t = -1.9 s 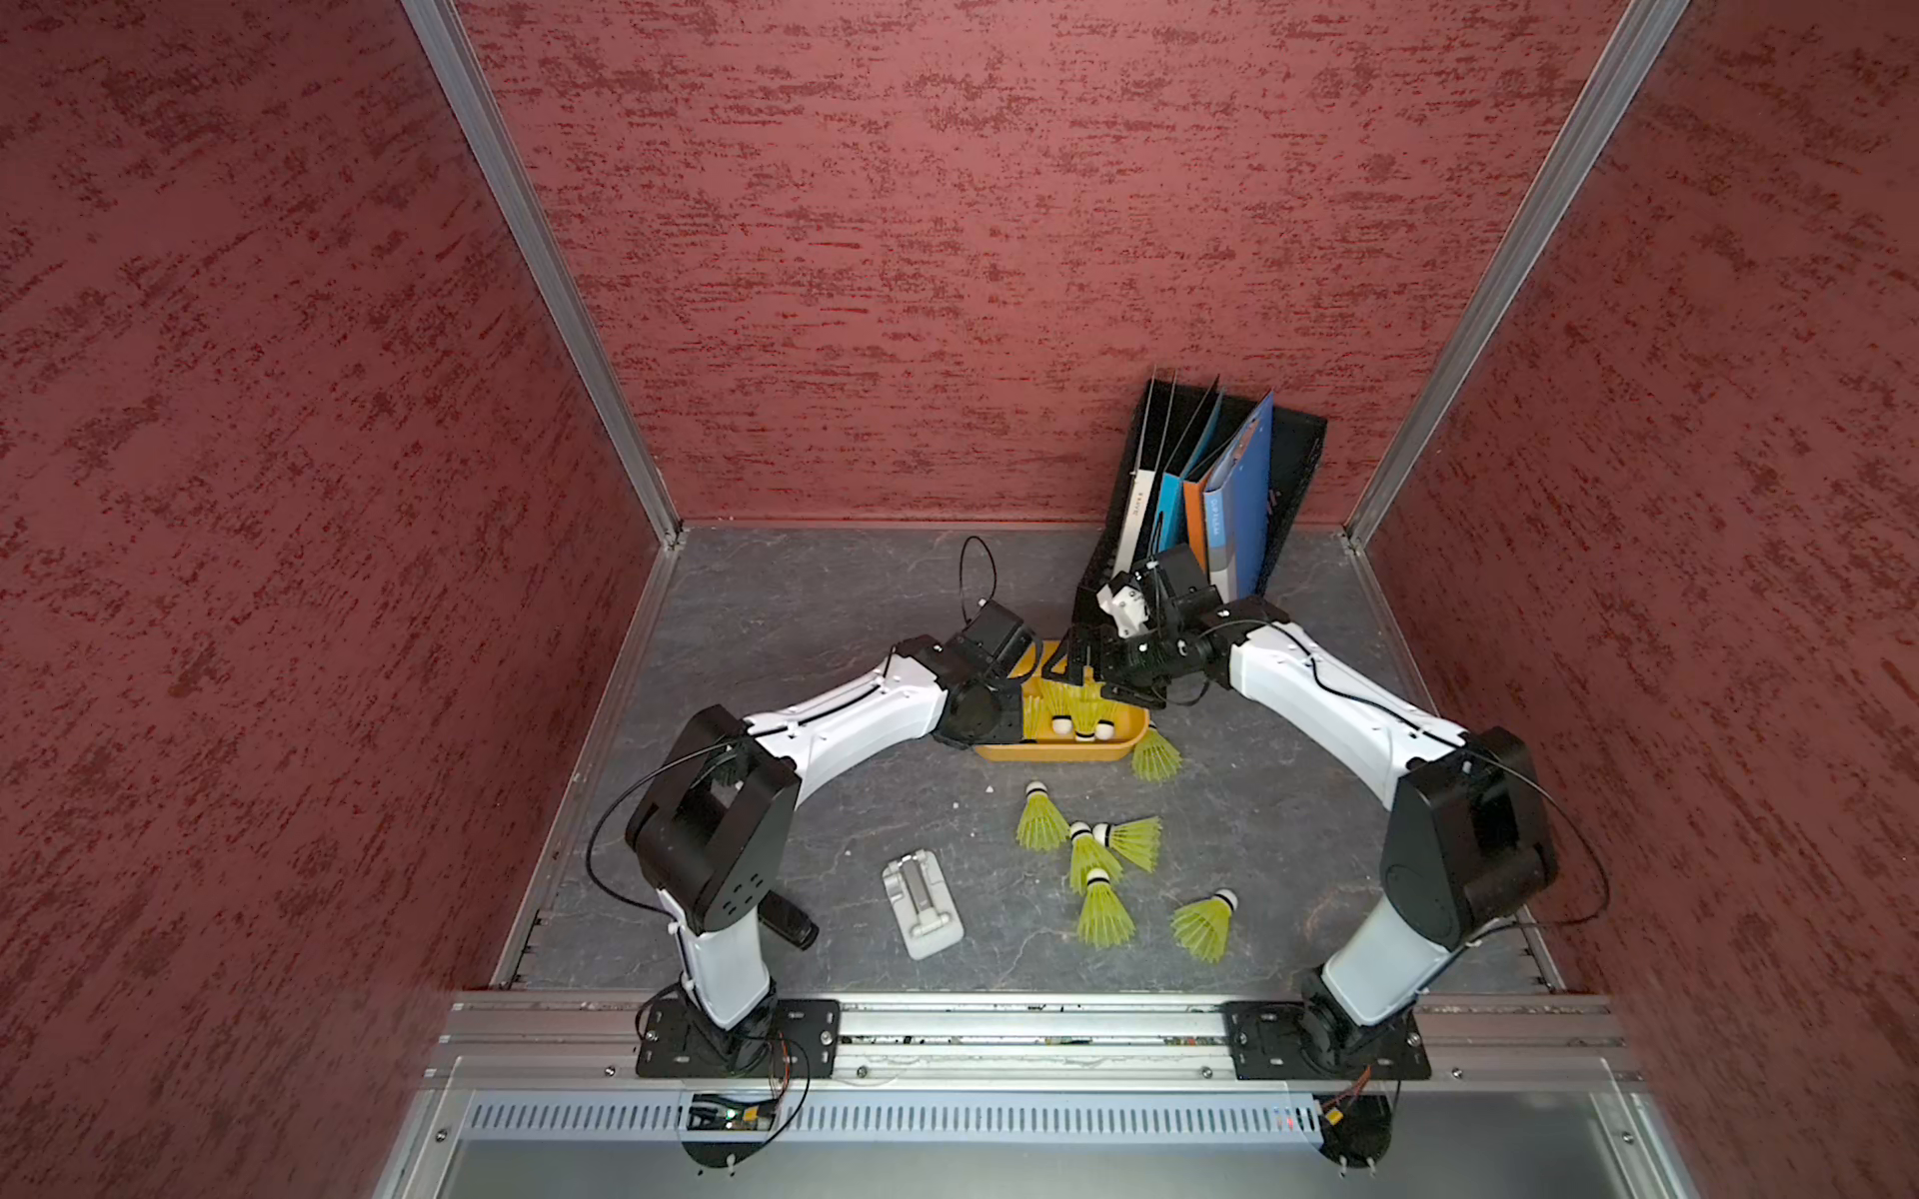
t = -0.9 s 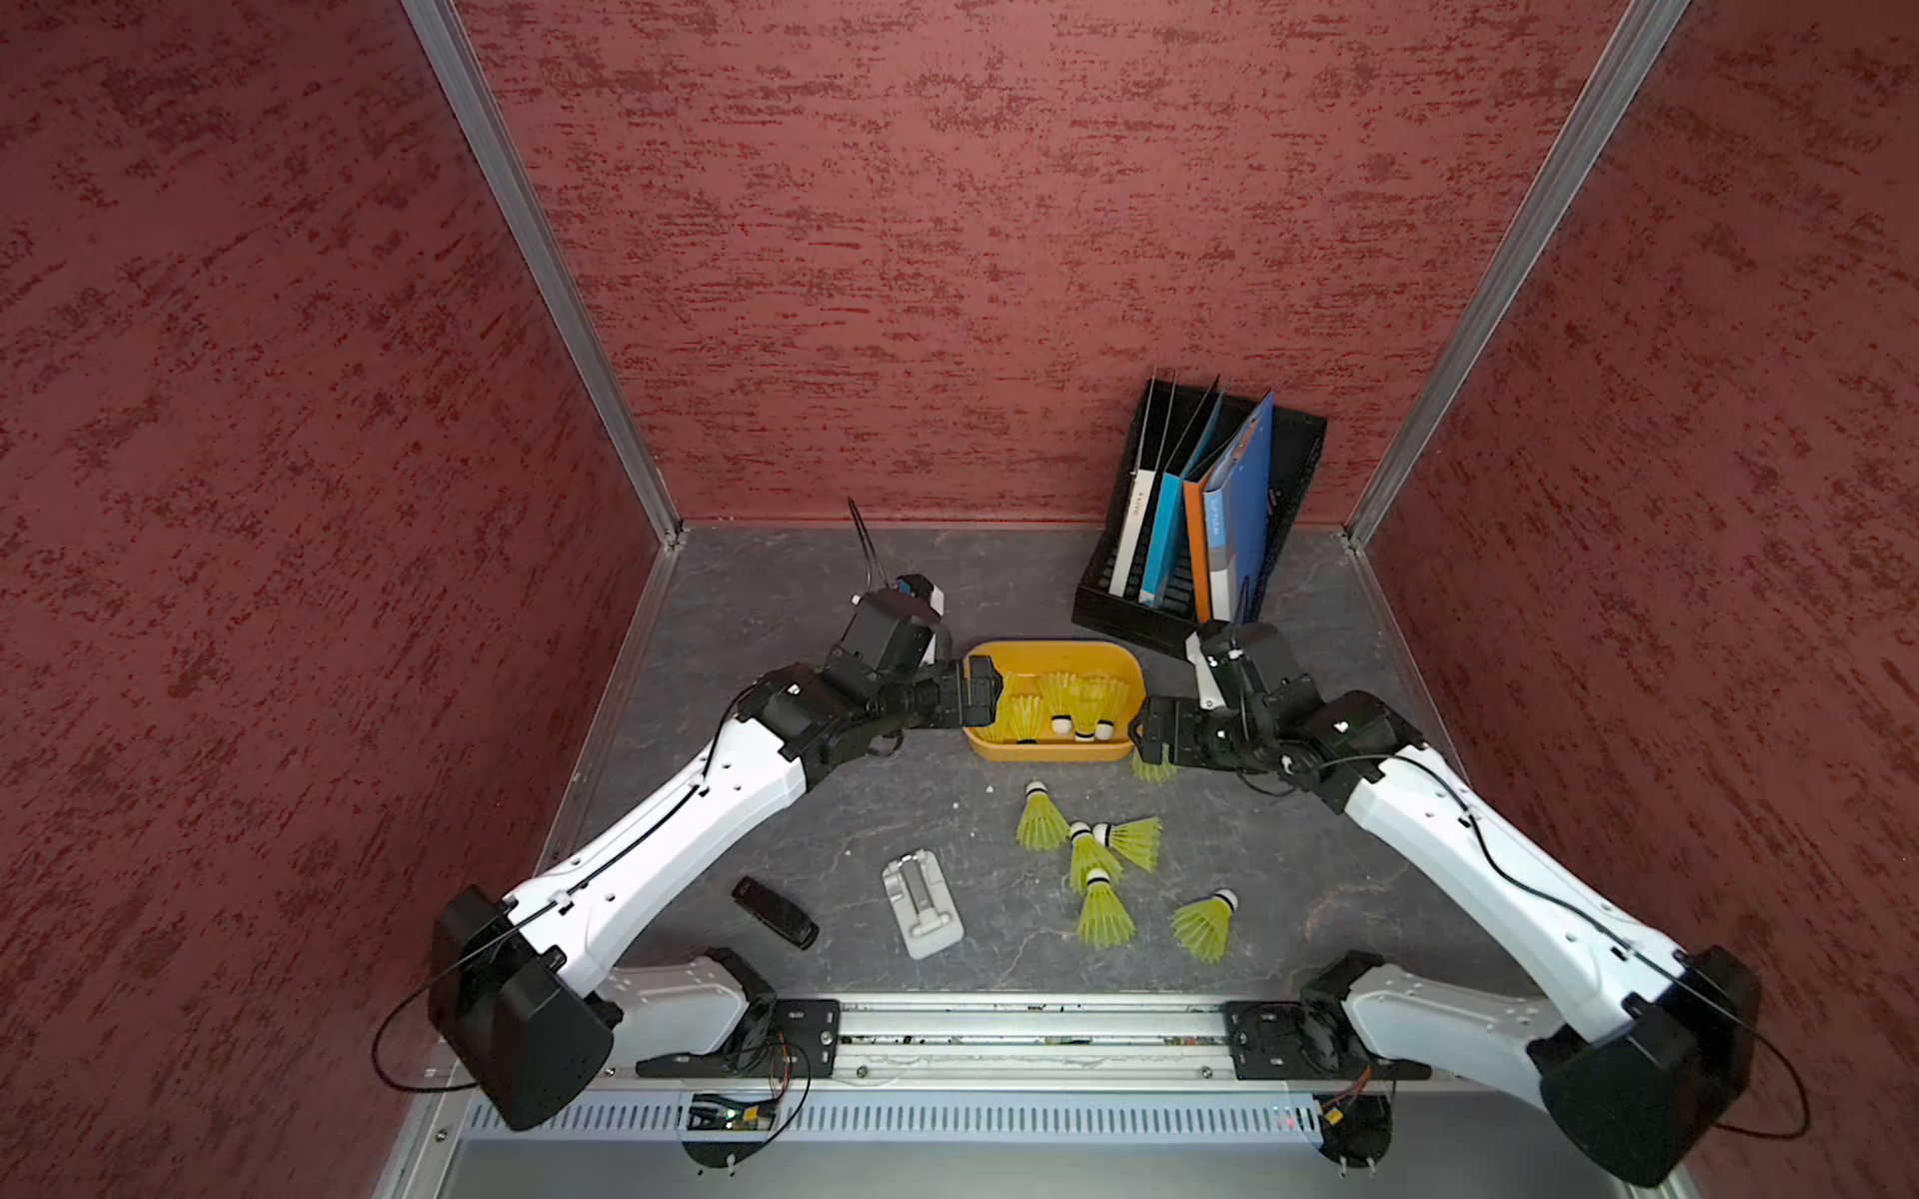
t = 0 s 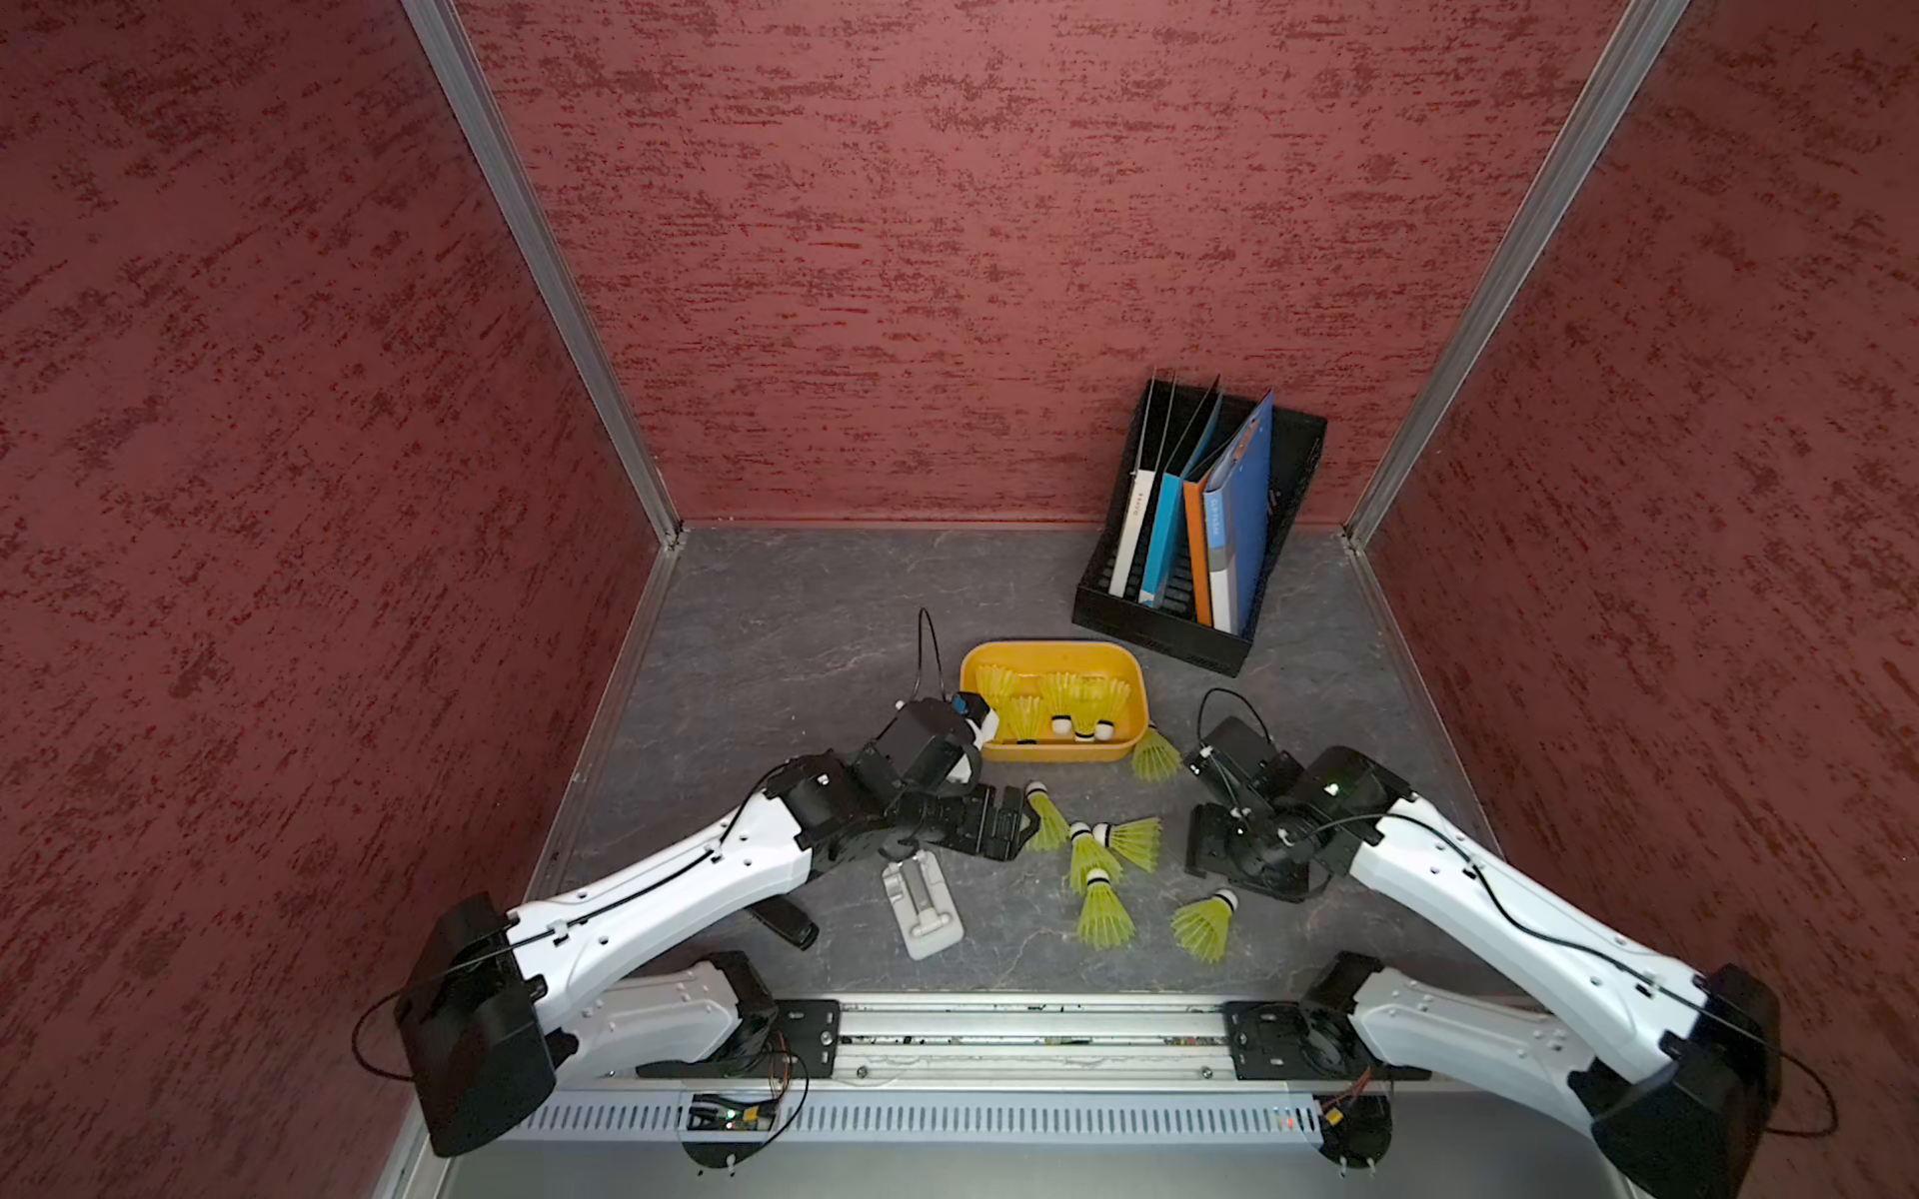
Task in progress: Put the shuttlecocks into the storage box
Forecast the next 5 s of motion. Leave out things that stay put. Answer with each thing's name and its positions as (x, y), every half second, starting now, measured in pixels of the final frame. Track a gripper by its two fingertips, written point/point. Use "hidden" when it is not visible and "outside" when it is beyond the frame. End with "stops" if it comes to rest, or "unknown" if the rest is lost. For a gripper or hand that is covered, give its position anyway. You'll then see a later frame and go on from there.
yellow shuttlecock: (1205, 923) (1205, 924) (1201, 926) (1184, 899) hidden hidden (1262, 830) hidden hidden hidden hidden
yellow shuttlecock: (1130, 842) (1130, 842) (1130, 842) (1130, 837) (1125, 811) (1112, 788) stops
robot's left gripper: (967, 807)/(1036, 824) (981, 811)/(1049, 831) (1005, 831)/(1068, 862) (1011, 842)/(1073, 873) (1009, 834)/(1072, 864) (1011, 828)/(1074, 856) (1032, 828)/(1095, 855) (1043, 818)/(1106, 845) (1046, 816)/(1107, 844) (1048, 816)/(1109, 843) (1036, 793)/(1097, 813)
robot's right gripper: (1193, 858)/(1253, 876) (1249, 901)/(1283, 917) (1249, 941)/(1283, 958) (1198, 923)/(1230, 943) (1181, 859)/(1214, 882) (1185, 817)/(1224, 838) (1233, 826)/(1279, 851) (1254, 851)/(1293, 870) (1264, 849)/(1293, 868) (1265, 848)/(1287, 864) (1264, 832)/(1283, 847)

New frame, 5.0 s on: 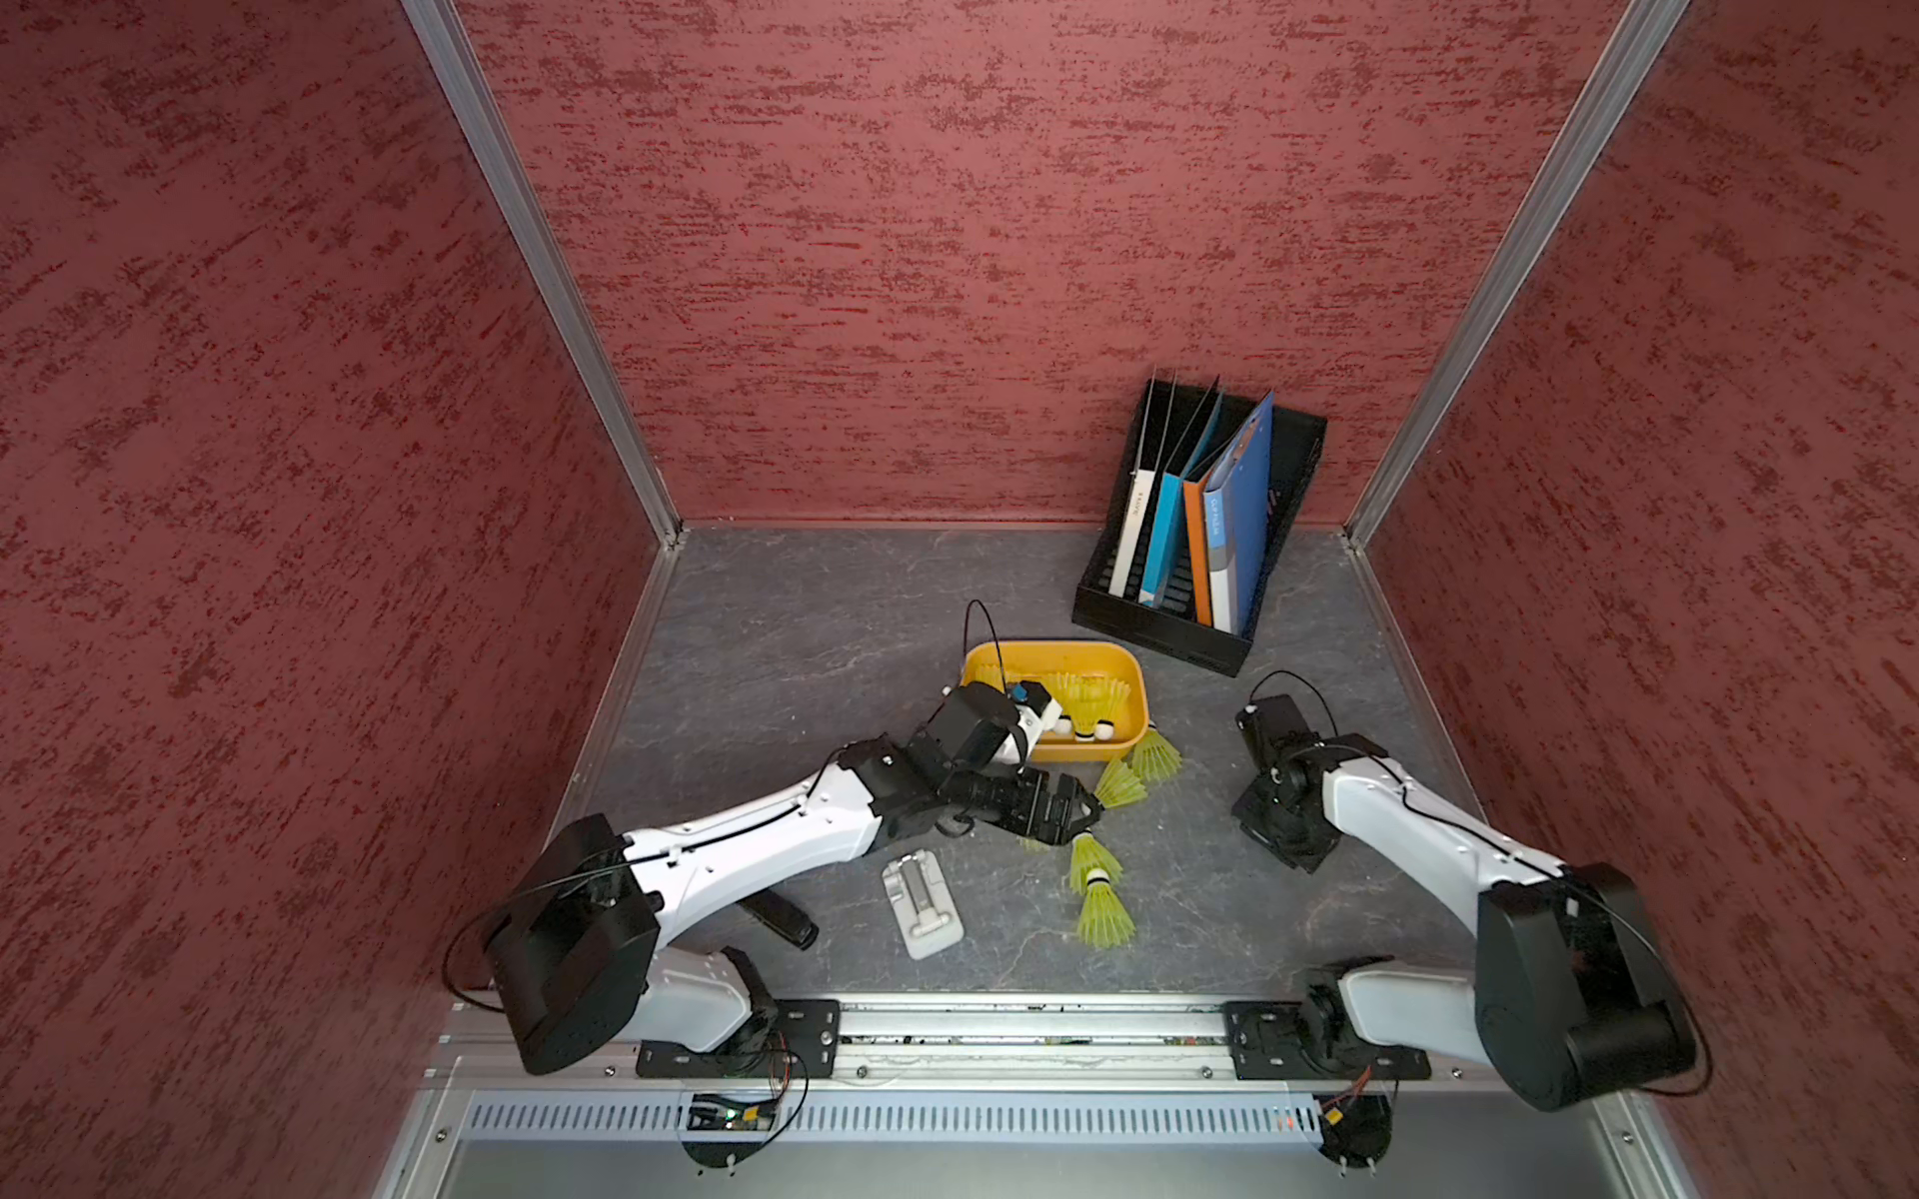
robot's left gripper: (1036, 793)/(1097, 813) (968, 708)/(1029, 709) (932, 705)/(994, 701) (937, 701)/(993, 691) (948, 680)/(1000, 669) (951, 683)/(1004, 672) (955, 682)/(1008, 672) (957, 680)/(1010, 671) (951, 671)/(1006, 663) (942, 656)/(999, 651) (973, 699)/(1034, 718)
robot's right gripper: (1264, 832)/(1283, 847) (1195, 720)/(1216, 729) (1078, 714)/(1099, 715) (1050, 717)/(1070, 716) (1043, 719)/(1063, 718) (1042, 725)/(1061, 725) (1041, 728)/(1064, 727) (1042, 730)/(1066, 729) (1042, 719)/(1075, 717) (1057, 696)/(1094, 697) (1102, 725)/(1140, 726)

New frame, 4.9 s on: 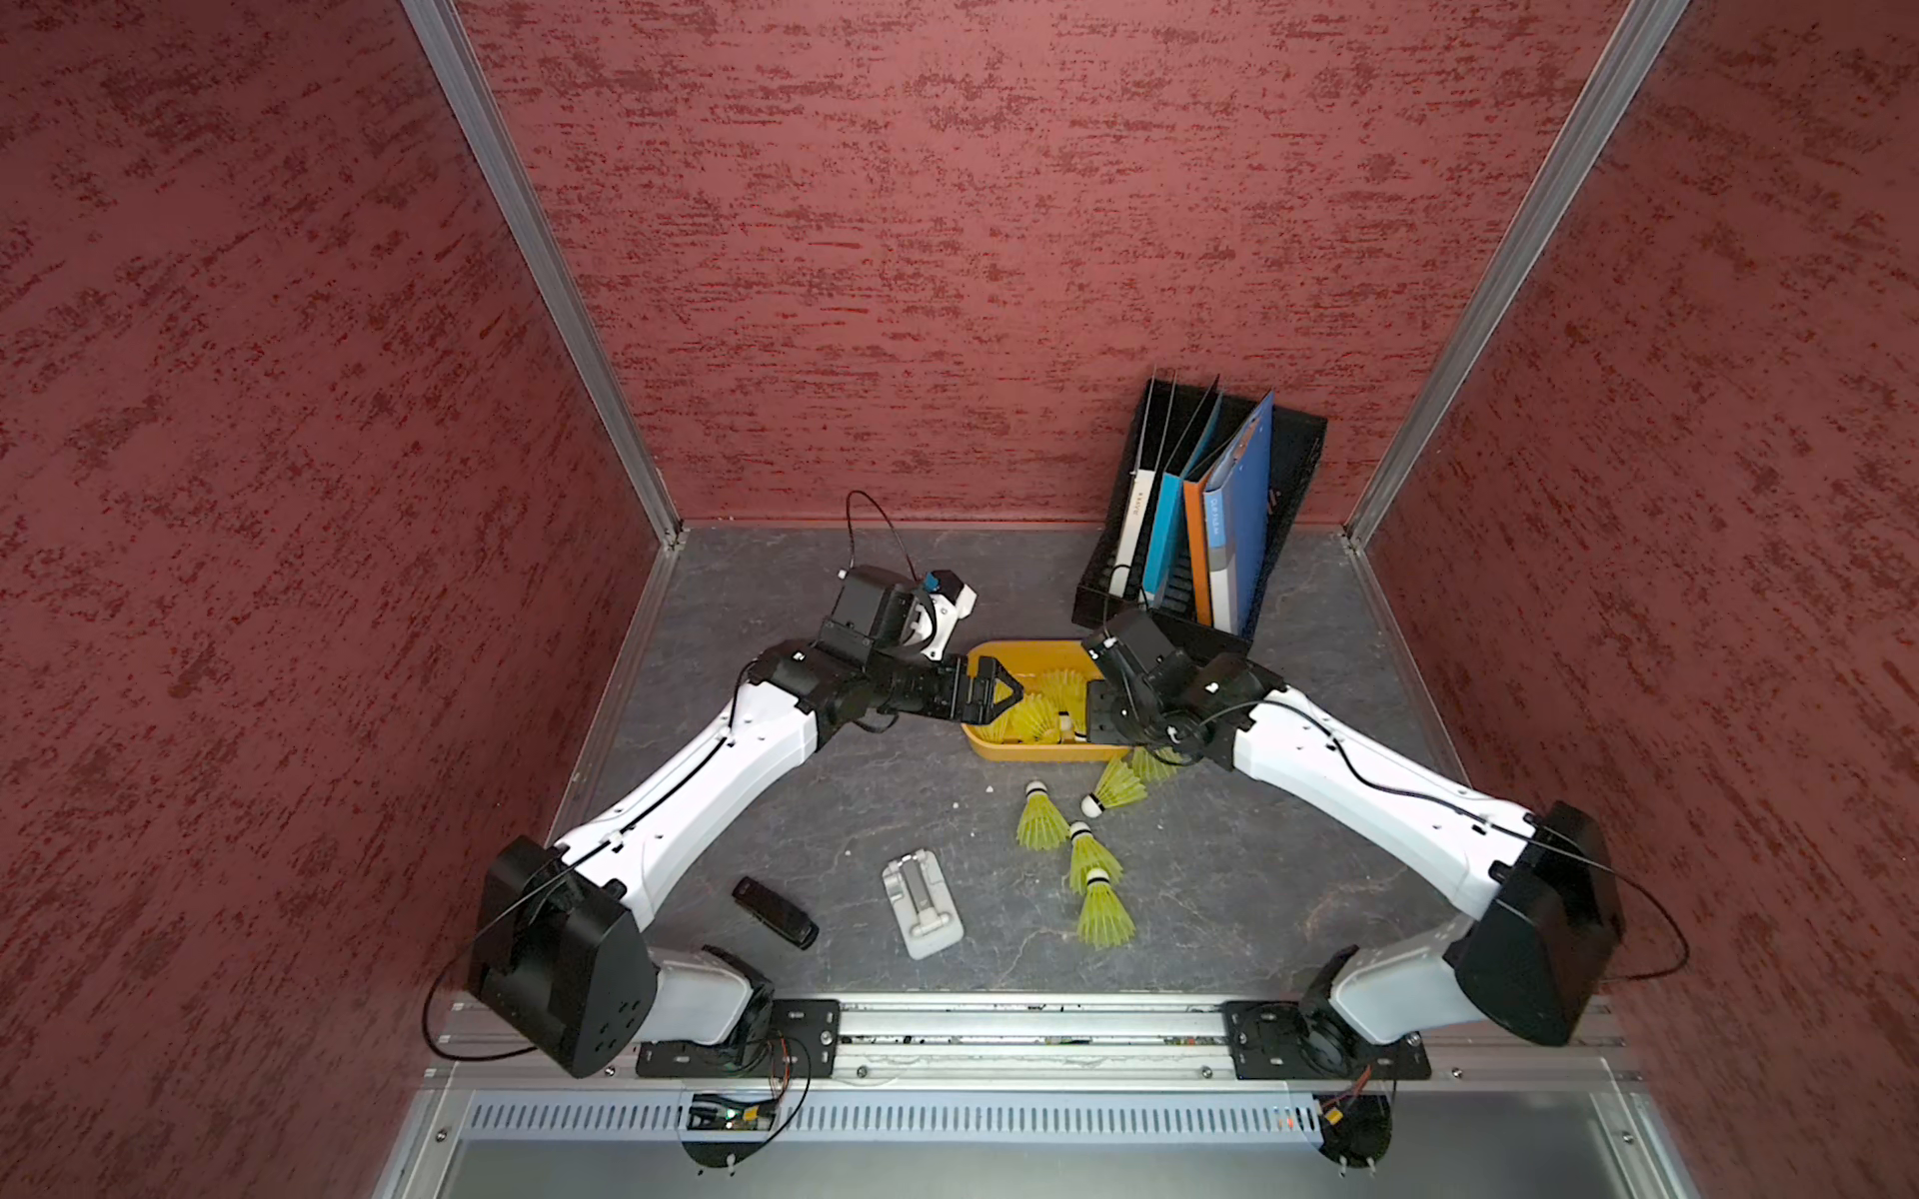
yellow shuttlecock: (1112, 788) (1112, 788) hidden hidden hidden hidden hidden (1133, 686) (1108, 652) (1091, 632) (1091, 635)
robot's left gripper: (960, 685)/(1020, 694) (1032, 778)/(1084, 823) (1075, 794)/(1110, 833) (1086, 783)/(1112, 814) (1084, 794)/(1107, 823) (1090, 800)/(1106, 821) (1095, 804)/(1107, 820) (1131, 778)/(1146, 794) (1079, 642)/(1097, 644) (1079, 671)/(1096, 669) (1080, 673)/(1098, 671)
robot's right gripper: (1090, 711)/(1129, 713) (1144, 783)/(1186, 789) (1178, 795)/(1215, 814) (1179, 800)/(1218, 822) (1196, 793)/(1229, 830) (1195, 793)/(1225, 833) (1195, 791)/(1224, 831) (1232, 742)/(1266, 777) (1211, 702)/(1248, 731) (1155, 685)/(1190, 709) (1150, 681)/(1185, 704)

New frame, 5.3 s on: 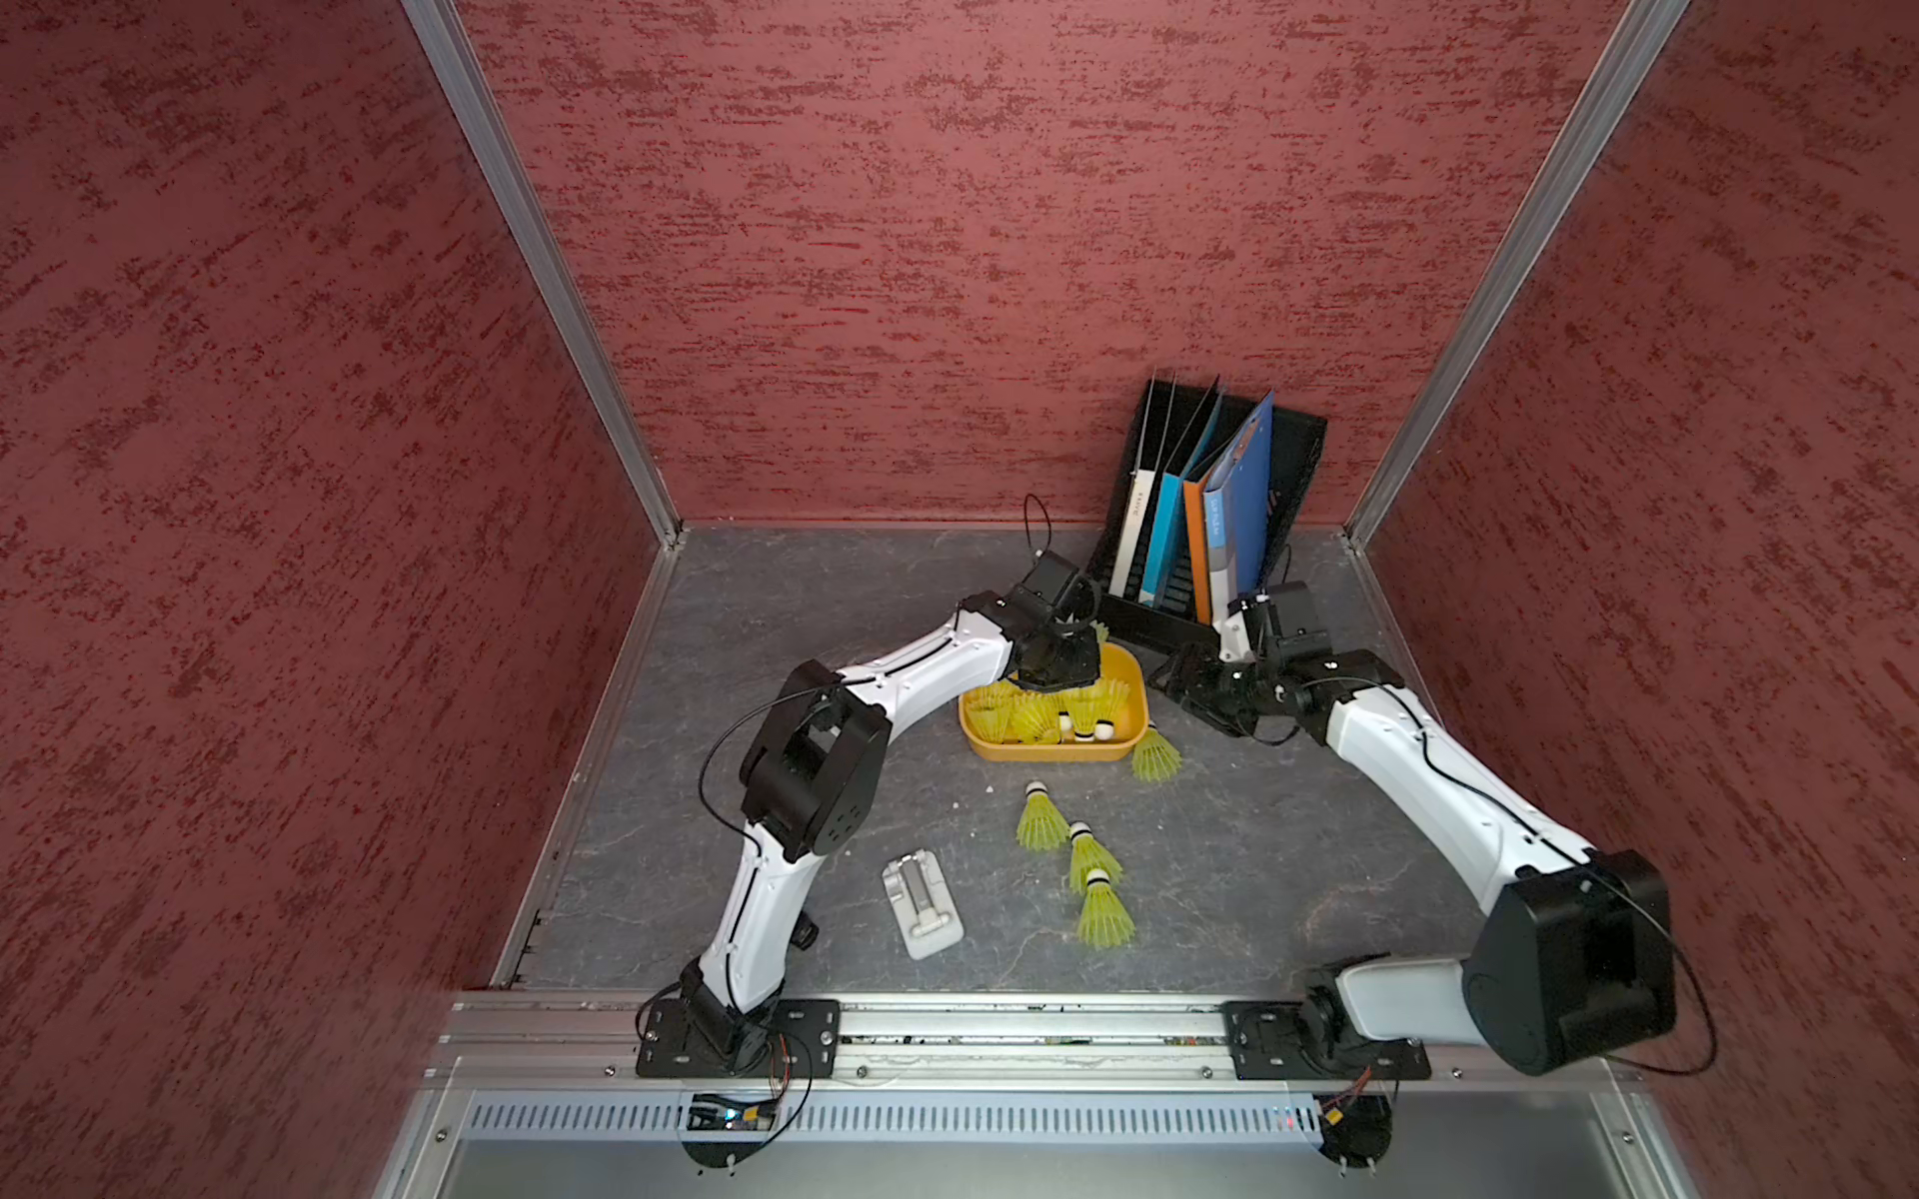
robot's left gripper: (1080, 676)/(1097, 673) (1081, 685)/(1098, 683) (1077, 688)/(1103, 684) (1073, 683)/(1103, 678) (1063, 659)/(1098, 653) (1014, 651)/(1083, 640) (984, 688)/(1053, 678) (981, 729)/(1053, 724) (962, 754)/(1034, 750) (986, 751)/(1054, 743) (993, 754)/(1059, 745)
robot's right gripper: (1150, 680)/(1185, 703) (1150, 680)/(1184, 703) (1149, 683)/(1183, 705) (1149, 683)/(1183, 706) (1149, 684)/(1184, 707) (1152, 692)/(1191, 711) (1172, 750)/(1213, 763) (1171, 708)/(1209, 723) (1152, 702)/(1187, 717) (1153, 721)/(1187, 736) (1141, 722)/(1172, 737)

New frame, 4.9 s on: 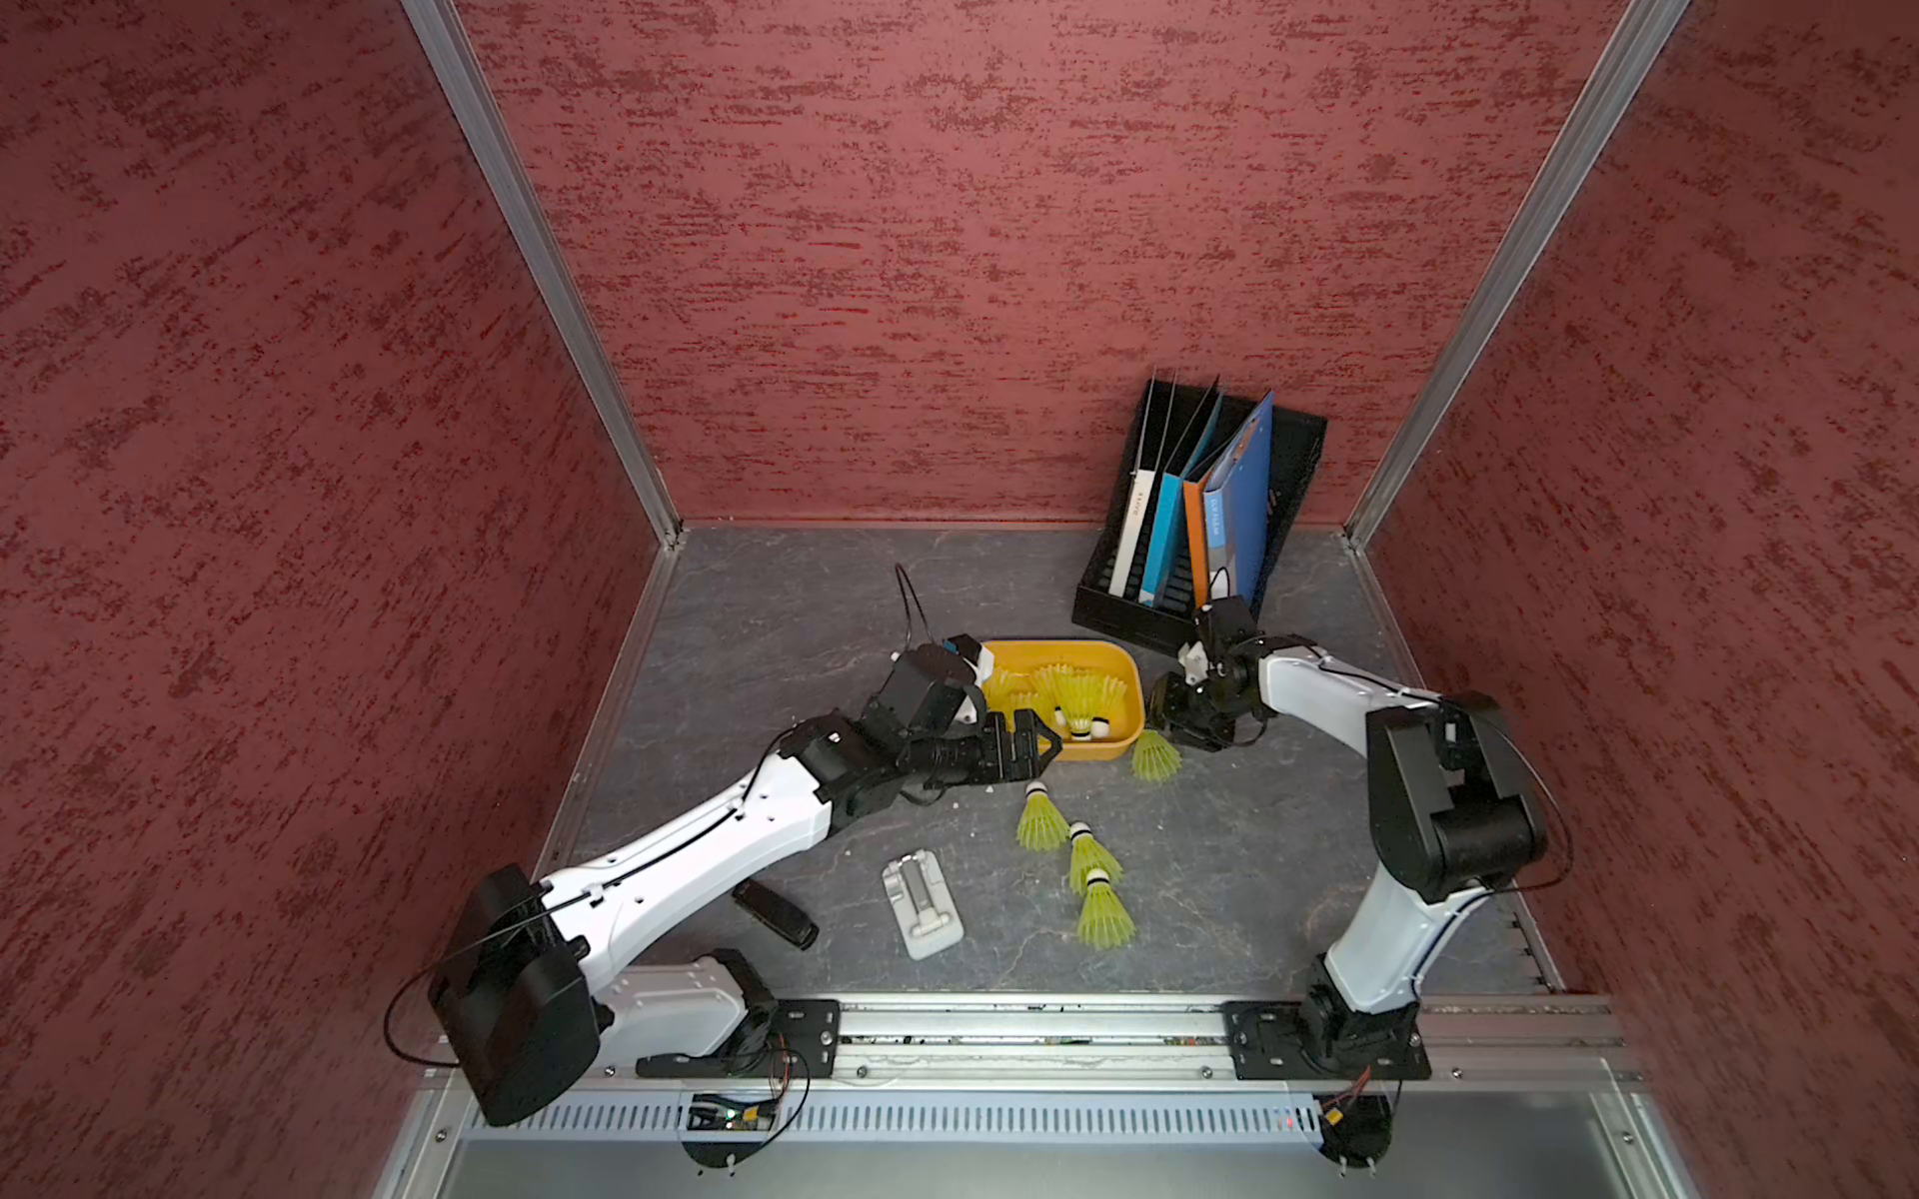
yellow shuttlecock: (1154, 755) (1179, 765) (1195, 773) (1197, 781) (1199, 785) (1175, 778) (1148, 763) stops
robot's left gripper: (992, 754)/(1059, 745) (993, 755)/(1060, 747) (994, 754)/(1061, 746) (993, 754)/(1060, 749) (989, 749)/(1056, 745) (986, 746)/(1053, 741) (986, 746)/(1053, 742) (986, 746)/(1053, 745) (978, 738)/(1042, 740) (979, 767)/(1038, 775) (963, 749)/(1019, 749)
robot's right gripper: (1141, 721)/(1173, 736) (1164, 746)/(1193, 760) (1212, 766)/(1245, 787) (1237, 737)/(1271, 754) (1231, 773)/(1264, 786) (1197, 796)/(1229, 810) (1169, 749)/(1209, 762) (1195, 717)/(1238, 705) (1187, 753)/(1210, 713) (1176, 772)/(1181, 724) (1171, 757)/(1167, 709)

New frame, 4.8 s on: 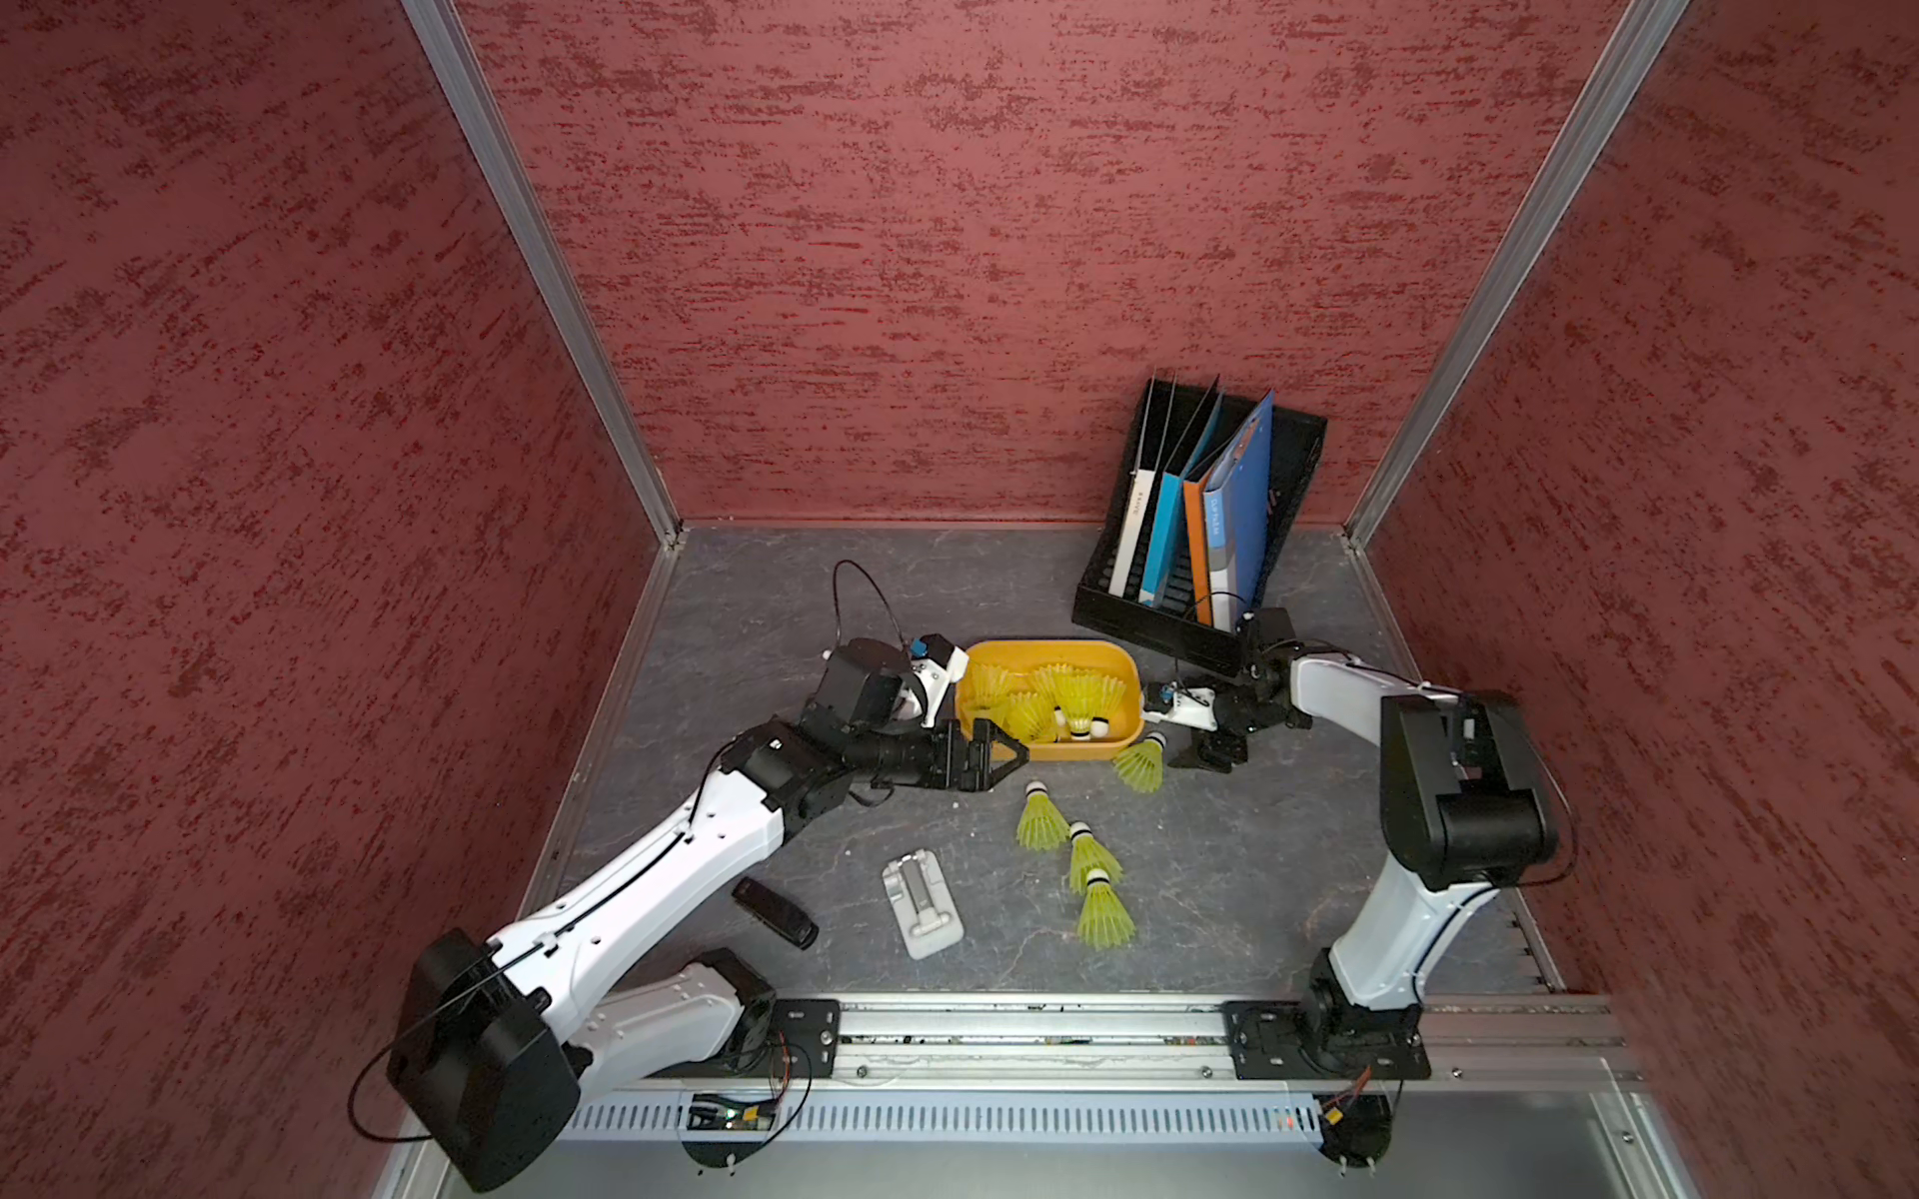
yellow shuttlecock: (1142, 761) (1138, 764) (1136, 780) (1136, 803) (1133, 814) (1130, 808) (1128, 802) (1106, 739) (1037, 686) (1005, 684) (1003, 688)
robot's left gripper: (968, 753)/(1026, 756) (960, 748)/(1015, 747) (959, 747)/(1014, 745) (952, 784)/(1003, 773) (952, 788)/(1001, 774) (951, 787)/(1000, 774) (949, 786)/(998, 772) (944, 769)/(994, 755) (912, 744)/(964, 720) (907, 730)/(959, 704) (906, 730)/(958, 704)
robot's right gripper: (1172, 762)/(1171, 714) (1165, 763)/(1157, 717) (1153, 770)/(1145, 740) (1159, 809)/(1150, 779) (1156, 824)/(1148, 793) (1151, 821)/(1145, 800) (1148, 815)/(1147, 796) (1145, 769)/(1150, 750) (1044, 710)/(1056, 697) (1006, 719)/(1022, 712) (1013, 717)/(1030, 710)

